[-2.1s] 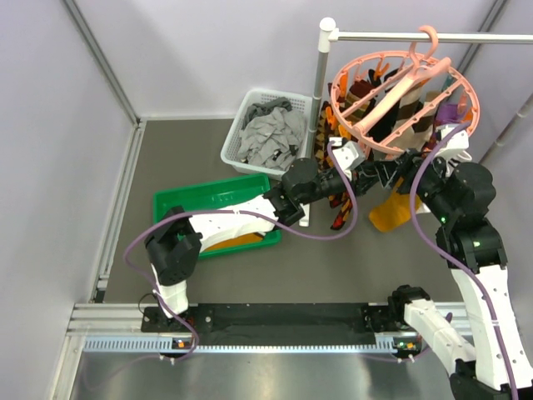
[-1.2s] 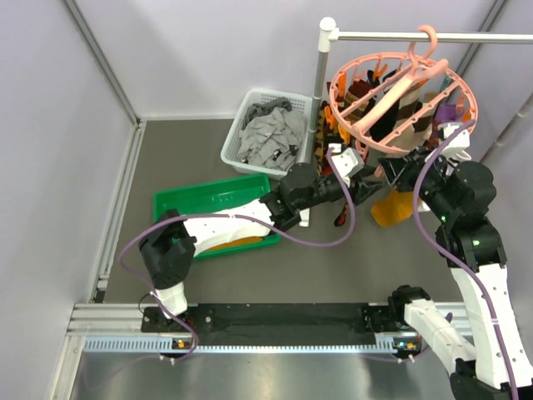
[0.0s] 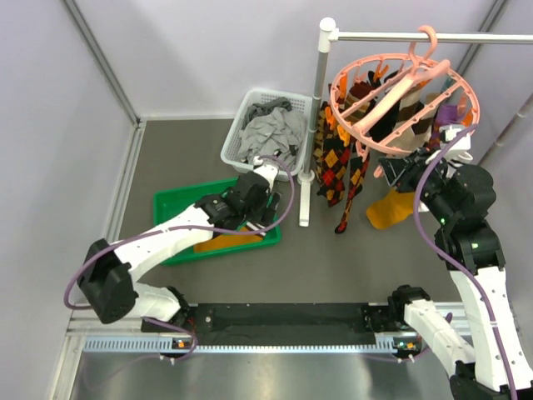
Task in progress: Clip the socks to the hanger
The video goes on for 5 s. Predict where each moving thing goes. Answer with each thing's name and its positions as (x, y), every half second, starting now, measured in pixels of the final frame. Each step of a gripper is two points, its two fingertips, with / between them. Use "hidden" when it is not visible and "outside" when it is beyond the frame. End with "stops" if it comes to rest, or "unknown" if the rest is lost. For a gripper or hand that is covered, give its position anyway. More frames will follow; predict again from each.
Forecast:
mustard sock with striped cuff: (234, 238) (234, 238) (233, 238) (233, 227) (249, 202) (284, 202) (331, 207) (346, 205) (352, 202) (353, 202) (357, 200)
robot's left gripper: (248, 203)/(270, 213) (246, 222)/(259, 228) (257, 225)/(261, 227) (248, 217)/(248, 217) (243, 172)/(243, 172) (307, 186)/(307, 186) (352, 189)/(352, 189) (369, 185)/(369, 185) (368, 179)/(368, 179) (368, 180)/(368, 180) (373, 173)/(373, 173)

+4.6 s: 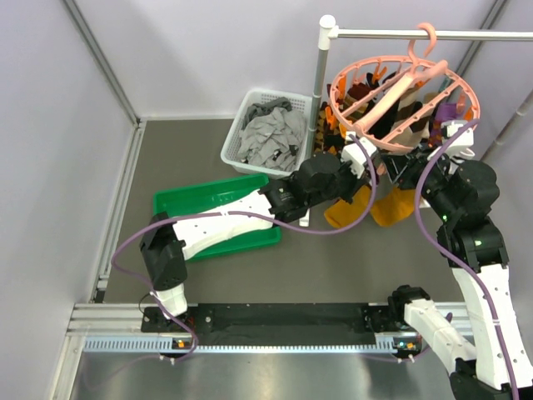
mustard sock with striped cuff: (351, 202) (360, 199) (358, 203) (359, 203) (359, 203) (360, 203) (362, 203) (361, 204) (364, 204) (366, 198) (365, 195)
robot's left gripper: (368, 178)/(368, 178) (373, 174)/(373, 174) (375, 179)/(375, 179) (376, 178)/(376, 178) (377, 179)/(377, 179) (380, 177)/(380, 177) (378, 179)/(378, 179) (379, 179)/(379, 179) (382, 178)/(382, 178) (369, 173)/(385, 190) (278, 161)/(310, 180)
robot's right gripper: (384, 154)/(388, 153) (385, 154)/(389, 154) (390, 154)/(394, 154) (390, 156)/(394, 155) (393, 155)/(397, 155) (391, 156)/(395, 156) (393, 156)/(398, 156) (391, 157)/(395, 157) (385, 157)/(400, 157) (389, 158)/(418, 156) (433, 179)/(473, 184)

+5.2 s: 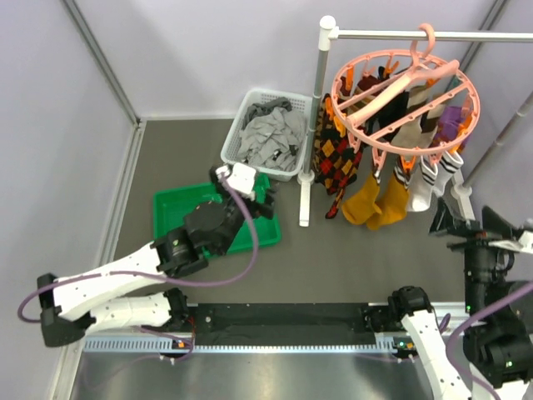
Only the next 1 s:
mustard sock with striped cuff: (363, 199) (354, 191) (344, 188)
mustard sock with striped cuff: (391, 200) (382, 197) (368, 199)
robot's left gripper: (242, 169)/(276, 183) (166, 189)/(203, 186) (158, 205)/(193, 197)
robot's right gripper: (443, 194)/(484, 202) (451, 214)/(491, 227) (453, 221)/(496, 233)

